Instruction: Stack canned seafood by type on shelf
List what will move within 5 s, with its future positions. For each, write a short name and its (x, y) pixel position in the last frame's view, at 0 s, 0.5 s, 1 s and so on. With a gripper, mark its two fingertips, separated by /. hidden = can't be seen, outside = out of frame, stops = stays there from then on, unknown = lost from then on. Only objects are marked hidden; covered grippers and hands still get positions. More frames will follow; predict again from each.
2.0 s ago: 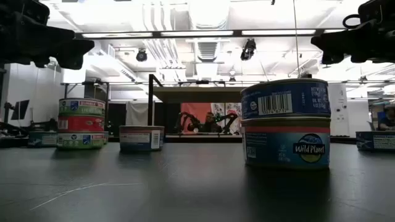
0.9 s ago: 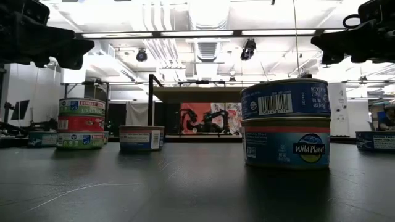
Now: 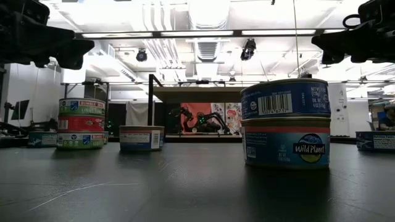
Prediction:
left gripper: (94, 43)/(94, 46) (94, 43)/(94, 46) (94, 43)/(94, 46) (94, 43)/(94, 46) (93, 20)/(94, 22) (94, 20)/(94, 22) (101, 29)/(102, 35) (109, 41)/(110, 52) (99, 73)/(101, 70) (89, 90)/(93, 89) (86, 95)/(90, 96)
right gripper: (312, 39)/(312, 43) (311, 39)/(311, 43) (312, 39)/(312, 43) (311, 39)/(311, 43) (312, 39)/(312, 43) (312, 29)/(312, 32) (314, 26)/(314, 29) (316, 24)/(317, 27) (316, 30)/(317, 33) (315, 33)/(316, 37) (315, 25)/(314, 29)

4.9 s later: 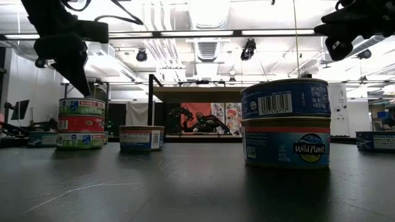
green Bumble Bee tuna can: (82, 107) (82, 107) (82, 107) (82, 107) (82, 106) (83, 105) (83, 105) (87, 98) (85, 102) (57, 129) (55, 135)
left gripper: (87, 95)/(90, 95) (84, 97)/(88, 102) (85, 100)/(90, 103) (84, 99)/(90, 103) (81, 98)/(90, 103) (80, 97)/(90, 103) (83, 97)/(92, 102) (89, 100)/(93, 102) (84, 108)/(89, 107) (78, 100)/(82, 99) (63, 96)/(67, 95)
right gripper: (314, 28)/(315, 31) (319, 10)/(311, 22) (312, 5)/(307, 13) (309, 3)/(304, 11) (306, 2)/(301, 11) (304, 2)/(299, 10) (304, 6)/(299, 14) (304, 8)/(299, 16) (304, 8)/(299, 16) (303, 10)/(299, 18) (300, 17)/(296, 24)

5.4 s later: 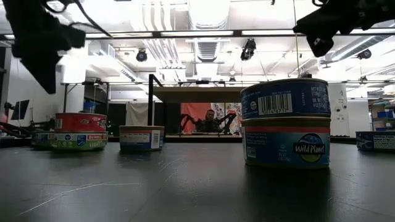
green Bumble Bee tuna can: (54, 140) (54, 140) (54, 140) (54, 140) (45, 140) (36, 140) (29, 135) (23, 126) (12, 125) (13, 125) (15, 125)
left gripper: (51, 94)/(55, 93) (50, 113)/(54, 113) (49, 128)/(59, 128) (49, 131)/(64, 131) (44, 129)/(57, 131) (39, 126)/(50, 131) (36, 128)/(46, 131) (35, 134)/(43, 131) (42, 98)/(47, 97) (16, 90)/(32, 89) (1, 93)/(23, 94)
right gripper: (297, 22)/(293, 30) (296, 26)/(291, 33) (296, 26)/(291, 33) (296, 26)/(291, 33) (296, 28)/(292, 35) (296, 30)/(292, 37) (296, 31)/(293, 38) (296, 31)/(293, 38) (296, 31)/(293, 38) (297, 33)/(293, 41) (297, 35)/(293, 42)

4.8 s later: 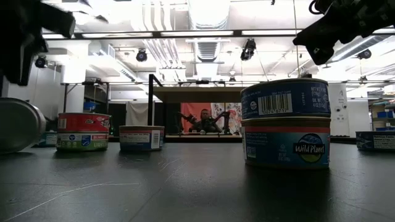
green Bumble Bee tuna can: (14, 125) (17, 125) (16, 125) (46, 80) (106, 33) (130, 20) (177, 20) (191, 21) (187, 30) (183, 38) (187, 56)
left gripper: (0, 84)/(23, 85) (3, 107)/(22, 108) (9, 117)/(22, 115) (38, 70)/(49, 68) (97, 24)/(107, 20) (122, 5)/(131, 6) (169, 7)/(166, 16) (183, 9)/(174, 26) (181, 19)/(172, 33) (179, 29)/(170, 39) (184, 47)/(175, 55)
right gripper: (297, 35)/(293, 42) (297, 35)/(293, 42) (297, 35)/(293, 42) (297, 36)/(293, 43) (296, 34)/(293, 42) (294, 28)/(290, 36) (289, 33)/(285, 40) (276, 53)/(273, 59) (271, 57)/(270, 61) (267, 61)/(267, 64) (266, 65)/(268, 68)

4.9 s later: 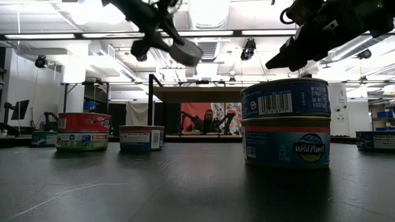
green Bumble Bee tuna can: (186, 52) (191, 69) (191, 74) (189, 77) (190, 81) (191, 83) (191, 83) (192, 83) (189, 83) (186, 84) (185, 84)
left gripper: (183, 44)/(174, 52) (189, 60)/(179, 67) (189, 67)/(179, 73) (189, 69)/(176, 79) (188, 63)/(176, 72) (188, 59)/(187, 59) (188, 66)/(190, 63) (192, 76)/(194, 74) (191, 76)/(193, 75) (189, 74)/(190, 73) (187, 76)/(188, 74)

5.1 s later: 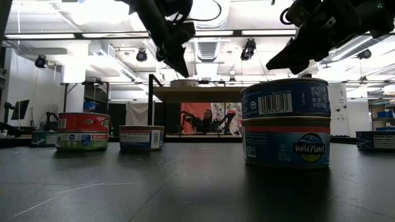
left gripper: (186, 78)/(188, 76) (179, 84)/(181, 83) (178, 84)/(180, 82) (181, 83)/(183, 82) (179, 84)/(181, 83) (178, 84)/(180, 83) (176, 83)/(178, 82) (185, 57)/(187, 55) (195, 27)/(197, 25) outside outside
right gripper: (266, 64)/(267, 68) (266, 66)/(268, 70) (267, 67)/(269, 71) (268, 68)/(269, 71) (268, 70)/(270, 73) (268, 70)/(270, 73) (268, 70)/(270, 73) (268, 69)/(270, 72) (270, 53)/(270, 58) (283, 35)/(282, 41) (310, 41)/(312, 46)

